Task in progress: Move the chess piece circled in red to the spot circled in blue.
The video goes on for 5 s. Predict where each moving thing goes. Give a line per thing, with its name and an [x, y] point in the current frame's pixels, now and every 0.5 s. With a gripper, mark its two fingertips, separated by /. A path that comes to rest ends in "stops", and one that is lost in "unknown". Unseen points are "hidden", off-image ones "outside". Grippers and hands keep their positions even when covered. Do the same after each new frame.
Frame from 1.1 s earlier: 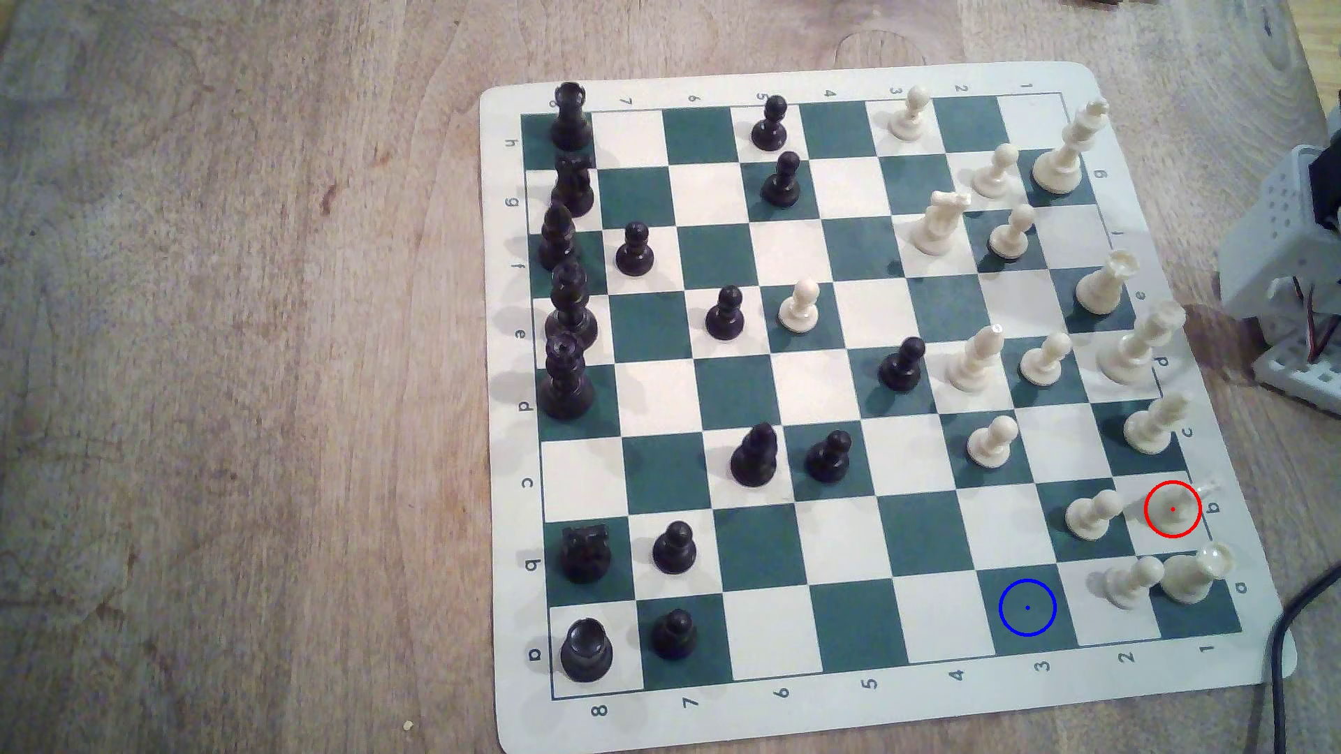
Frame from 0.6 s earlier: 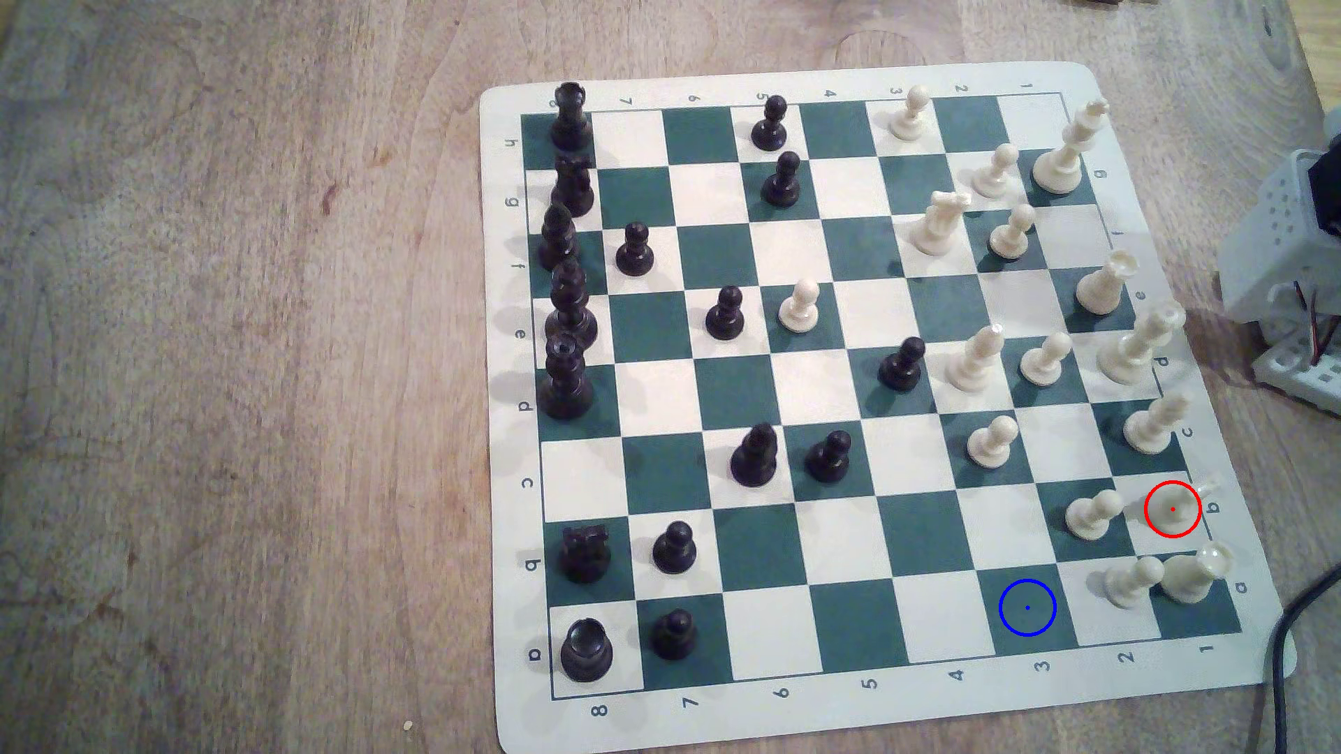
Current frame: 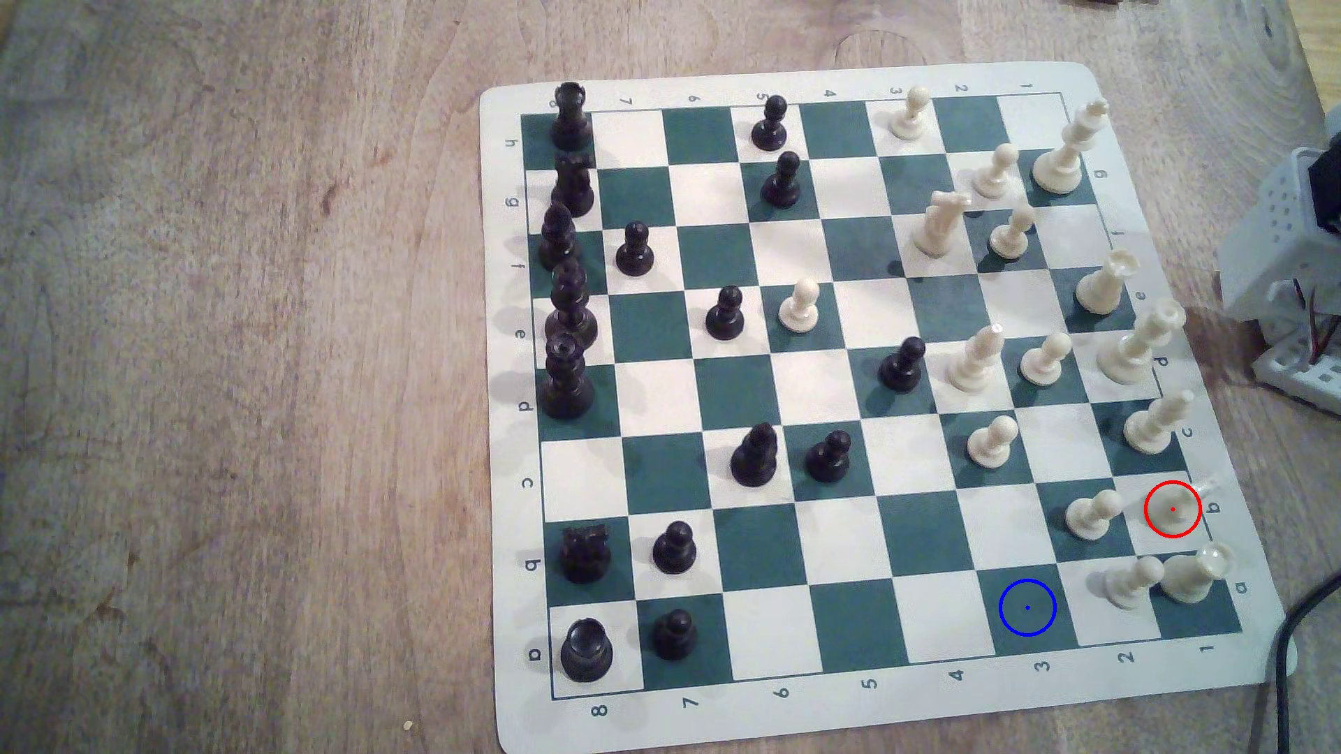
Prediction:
white chess knight: [1178, 503] [1178, 503] [1178, 503] [1178, 503] [1178, 503] [1178, 503] [1178, 503] [1178, 502] [1191, 488] [1220, 457] [1194, 496]
gripper: outside [1188, 41]/[1188, 41] [1231, 329]/[1231, 328] [1309, 447]/[1304, 442] [1270, 501]/[1246, 477] [1231, 507]/[1207, 481] [1222, 506]/[1200, 482] [1208, 519]/[1188, 496] [1217, 520]/[1212, 515] [1249, 482]/[1244, 476] [1248, 506]/[1242, 500]

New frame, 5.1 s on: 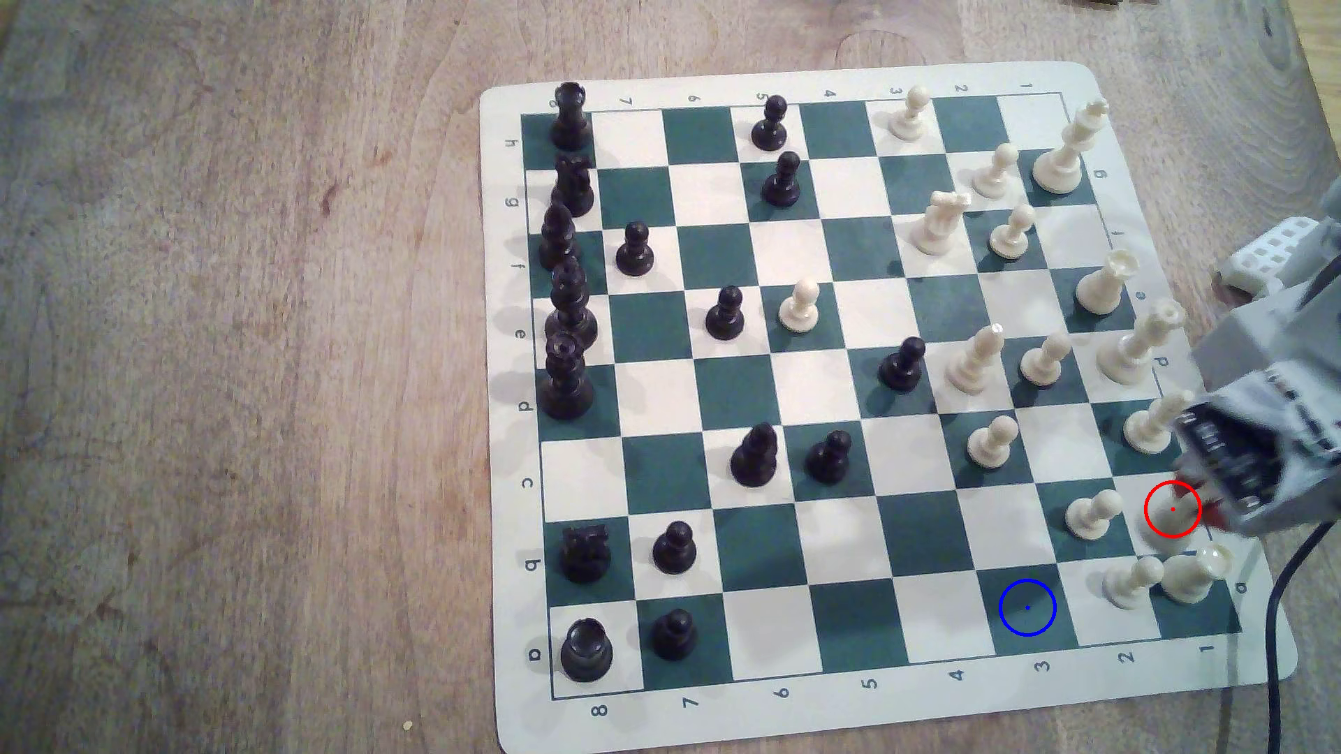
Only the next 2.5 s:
white chess knight: [1186, 507] [1089, 591] [1045, 609] stops
gripper: [1228, 528]/[1222, 522] [1135, 611]/[1130, 605] [1096, 627]/[1092, 621] [1082, 638]/[1078, 632] [1071, 630]/[1068, 624] [1070, 631]/[1053, 603]

